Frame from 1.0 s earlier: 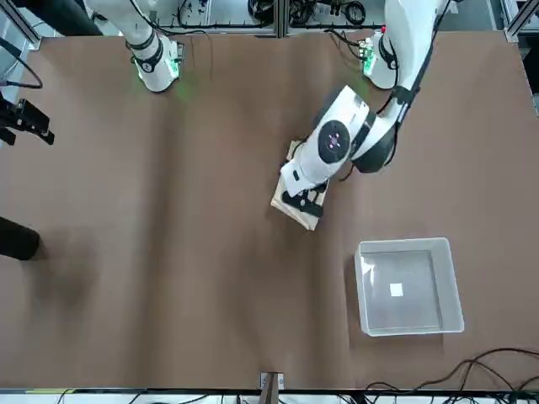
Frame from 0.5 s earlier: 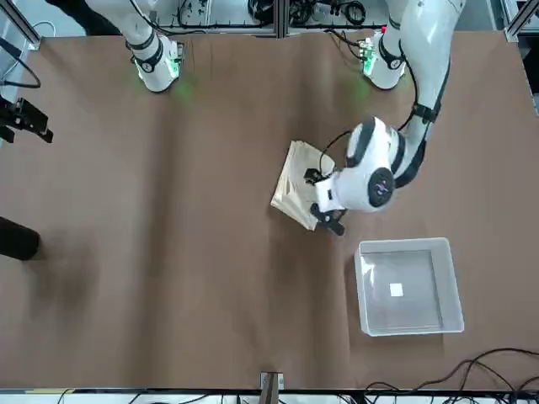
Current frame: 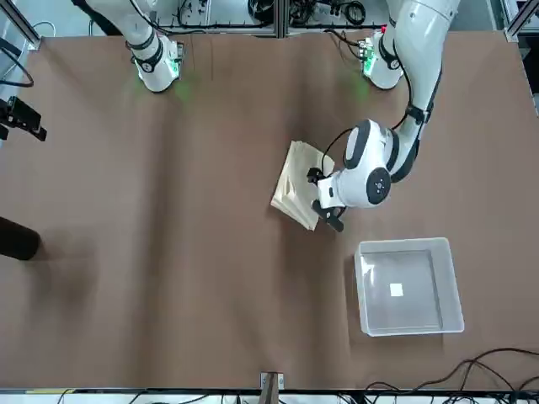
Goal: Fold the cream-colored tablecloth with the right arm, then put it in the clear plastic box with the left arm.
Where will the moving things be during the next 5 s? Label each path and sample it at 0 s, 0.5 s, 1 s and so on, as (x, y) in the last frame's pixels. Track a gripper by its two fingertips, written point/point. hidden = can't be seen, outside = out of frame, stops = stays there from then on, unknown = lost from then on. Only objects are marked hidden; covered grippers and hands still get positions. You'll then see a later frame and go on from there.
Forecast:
cream-colored tablecloth: (302, 184) (302, 184) (302, 184) (302, 184) (302, 184) (301, 184) (303, 183) (310, 185) (317, 186) (345, 190) (390, 206)
right gripper: (307, 179)/(312, 172) (317, 188)/(321, 180) (312, 194)/(317, 187) (305, 191)/(309, 183) (305, 191)/(309, 183) (304, 190)/(308, 183) (305, 189)/(309, 183) (313, 189)/(316, 184) (321, 189)/(323, 185) (350, 194)/(353, 189) (397, 207)/(399, 203)

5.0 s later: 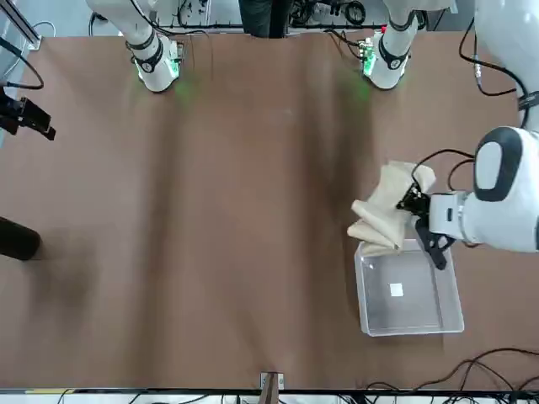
cream-colored tablecloth: (390, 206) (403, 225) (408, 243) (403, 258) (398, 273) (400, 280) (404, 286) stops
left gripper: (52, 140)/(55, 133) (46, 141)/(48, 134) stops
right gripper: (397, 207)/(399, 203) (409, 222)/(411, 218) (413, 236)/(416, 232) (407, 251)/(410, 247) (400, 266)/(405, 262) (405, 269)/(410, 265) (413, 270)/(419, 264) (422, 246)/(427, 239) (432, 207)/(434, 198) (434, 173)/(434, 163) (428, 154)/(428, 145)

